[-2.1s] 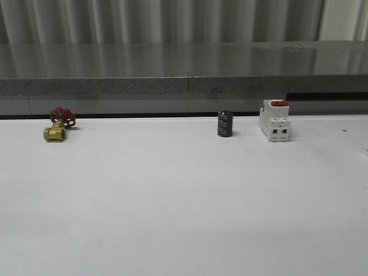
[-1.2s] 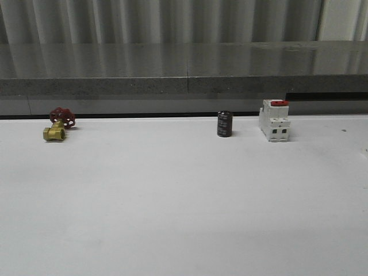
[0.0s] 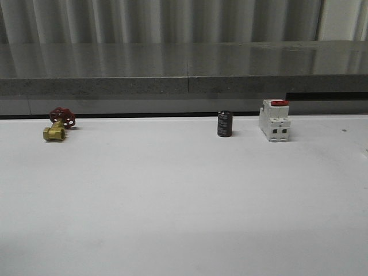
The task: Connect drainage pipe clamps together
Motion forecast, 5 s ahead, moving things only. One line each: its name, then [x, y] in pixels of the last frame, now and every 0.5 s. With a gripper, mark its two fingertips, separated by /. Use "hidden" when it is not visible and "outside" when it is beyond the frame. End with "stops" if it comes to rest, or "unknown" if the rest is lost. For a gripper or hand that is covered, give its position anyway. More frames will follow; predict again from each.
white half-ring pipe clamp: hidden hidden hidden hidden hidden hidden [56, 111] [105, 151] [128, 178] [129, 182] [129, 182]
robot's left gripper: outside outside outside outside outside outside [22, 115]/[33, 114] [102, 171]/[112, 171] [107, 183]/[117, 183] [94, 177]/[130, 177] [33, 38]/[73, 38]

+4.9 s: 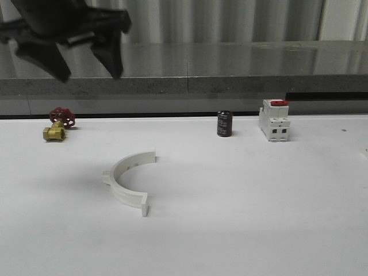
robot's left gripper: [74, 78]/[112, 77] outside outside outside stops
robot's right gripper: outside outside outside outside outside outside outside outside outside outside [301, 141]/[316, 143]

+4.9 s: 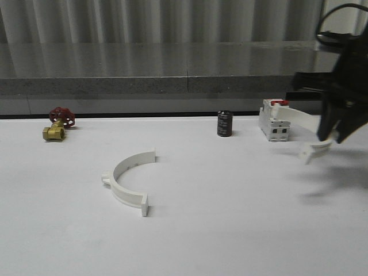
white half-ring pipe clamp: [307, 133] [238, 151] [183, 166] [181, 169] [176, 176] [174, 179] stops
robot's right gripper: [333, 141]/[348, 144] [224, 157]/[238, 158] [193, 171]/[207, 172] [192, 172]/[206, 173] [189, 179]/[203, 181] [187, 179]/[200, 181] [178, 176]/[207, 180] [239, 67]/[270, 67] outside outside outside

